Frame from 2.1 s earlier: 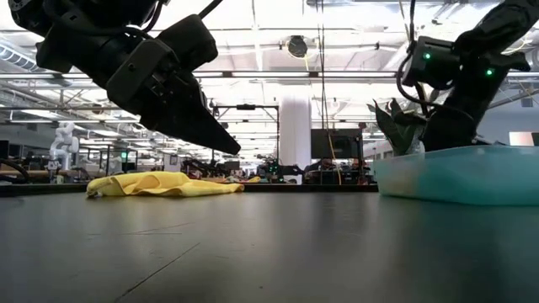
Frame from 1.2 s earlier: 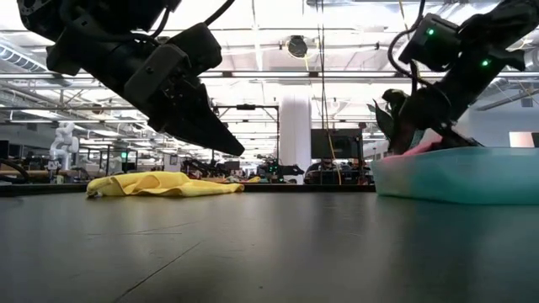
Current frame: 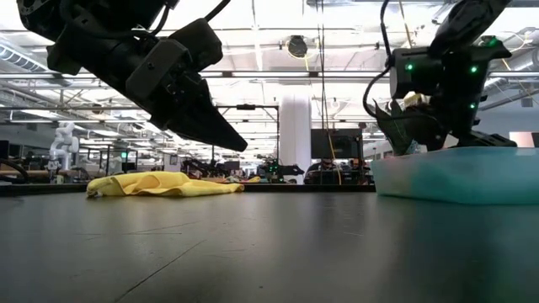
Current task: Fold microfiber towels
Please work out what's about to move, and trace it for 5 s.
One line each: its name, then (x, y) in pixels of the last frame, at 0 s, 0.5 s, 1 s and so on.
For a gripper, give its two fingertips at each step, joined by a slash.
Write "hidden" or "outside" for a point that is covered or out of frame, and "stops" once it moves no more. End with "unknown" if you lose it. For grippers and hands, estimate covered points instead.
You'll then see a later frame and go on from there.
right gripper: (421, 168)/(445, 170) (399, 154)/(423, 152) (399, 167)/(430, 171) (410, 144)/(438, 150) (406, 152)/(431, 158) (404, 154)/(432, 163) (405, 163)/(431, 171) (407, 159)/(428, 164) (425, 152)/(435, 155) (434, 159)/(439, 161) (431, 172)/(437, 173)

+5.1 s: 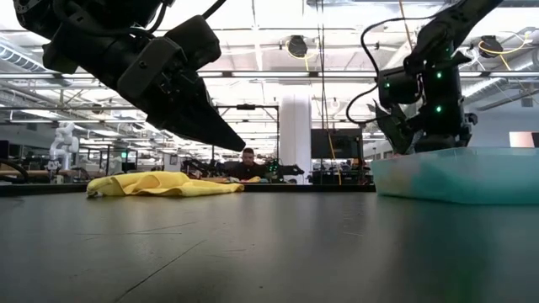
yellow microfiber towel: (160, 184) (160, 184) (160, 184) (160, 184) (160, 184) (160, 184) (160, 184) (160, 184) (165, 176) (177, 157) (195, 134)
left gripper: (241, 150)/(244, 145) (241, 150)/(244, 145) (238, 150)/(242, 145) (239, 150)/(243, 145) (238, 150)/(242, 145) (179, 130)/(183, 125) (183, 157)/(189, 148) (188, 185)/(195, 171) (196, 163)/(201, 152) (203, 118)/(206, 114) outside
right gripper: (430, 174)/(437, 176) (414, 149)/(419, 151) (392, 171)/(398, 173) (439, 146)/(443, 148) (432, 171)/(438, 173) (382, 117)/(387, 120) (385, 99)/(390, 102) (389, 81)/(392, 84) (390, 75)/(393, 79) (381, 79)/(385, 84) (327, 92)/(331, 102)

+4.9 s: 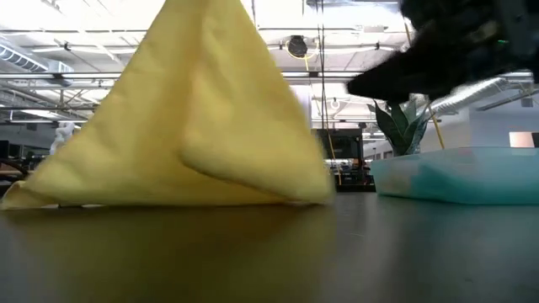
yellow microfiber towel: (195, 130) (195, 147) (194, 158) (187, 173) (187, 177) (187, 176) (191, 159) (165, 76) (63, 42) (243, 173) (226, 197)
left gripper: outside (215, 24)/(220, 15) (210, 62)/(213, 55) (185, 117)/(189, 112) (174, 137)/(178, 133) (172, 136)/(176, 132) (170, 136)/(174, 131) outside outside (161, 101)/(164, 92) (174, 139)/(173, 109)
right gripper: (347, 85)/(350, 92) (245, 122)/(252, 141) (284, 163)/(289, 170) (259, 133)/(263, 139) (181, 168)/(186, 174) (160, 177)/(165, 184) (176, 179)/(181, 185) outside outside (319, 86)/(322, 93) (325, 105)/(323, 133)

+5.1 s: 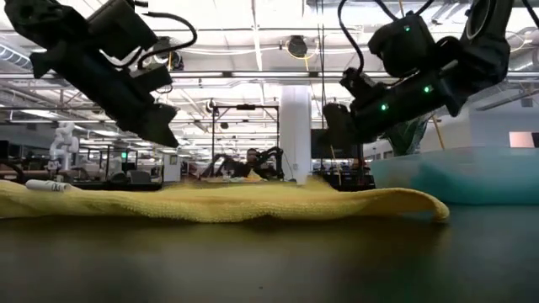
yellow microfiber towel: (223, 202) (223, 202) (223, 202) (223, 202) (223, 201) (233, 192) (236, 196) (234, 196) (229, 177) (236, 97) (246, 126)
left gripper: (176, 146)/(174, 112) (169, 153)/(173, 148) outside (0, 202)/(29, 189) (3, 201)/(12, 193) (3, 202)/(8, 194) (3, 202)/(8, 194) (3, 195)/(7, 188) (0, 167)/(2, 162) outside outside
right gripper: (326, 109)/(323, 141) (318, 105)/(321, 116) (368, 89)/(373, 98) (375, 189)/(416, 202) (391, 182)/(404, 212) (416, 163)/(420, 177) (414, 149)/(423, 175) (398, 156)/(407, 183) (404, 159)/(407, 167) outside outside

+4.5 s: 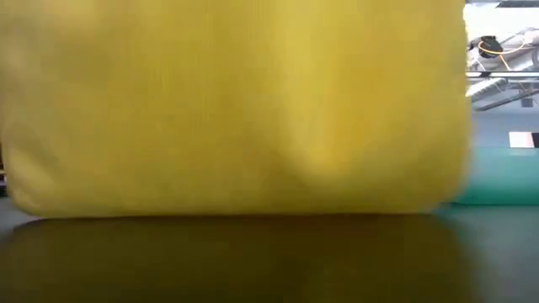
yellow microfiber towel: (236, 97) (246, 126) (256, 156) (256, 139) (260, 143) (265, 165) (269, 182) (270, 190) (268, 192) stops
left gripper: outside outside (174, 102)/(177, 98) (158, 79)/(162, 74) (166, 85)/(169, 80) (168, 121)/(172, 117) (153, 153)/(157, 148) (147, 165)/(155, 158) (148, 164)/(161, 154) (149, 163)/(168, 149) (207, 182)/(218, 163)
right gripper: outside outside (334, 99)/(338, 104) (347, 59)/(351, 65) (347, 72)/(351, 78) (355, 115)/(359, 120) (378, 143)/(382, 149) (376, 158)/(384, 167) (358, 162)/(371, 178) (340, 167)/(358, 188) (343, 181)/(357, 207)

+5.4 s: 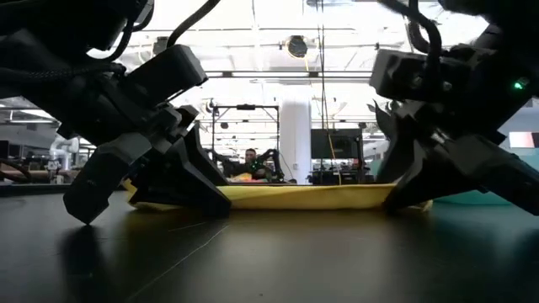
left gripper: (227, 210)/(230, 187) (227, 210)/(232, 189) (176, 209)/(186, 191) (124, 207)/(140, 194) (107, 203)/(125, 192) (140, 194)/(154, 185) (174, 185)/(183, 177) (173, 175)/(185, 167) (150, 164)/(169, 155) (161, 202)/(180, 184) (188, 178)/(195, 162)
right gripper: (374, 187)/(386, 208) (415, 183)/(422, 204) (399, 163)/(405, 179) (383, 144)/(388, 154) (354, 136)/(358, 145) (307, 145)/(309, 161) (260, 154)/(259, 176) (238, 158)/(236, 179) (232, 157)/(231, 173) (226, 170)/(230, 176) (231, 177)/(236, 183)

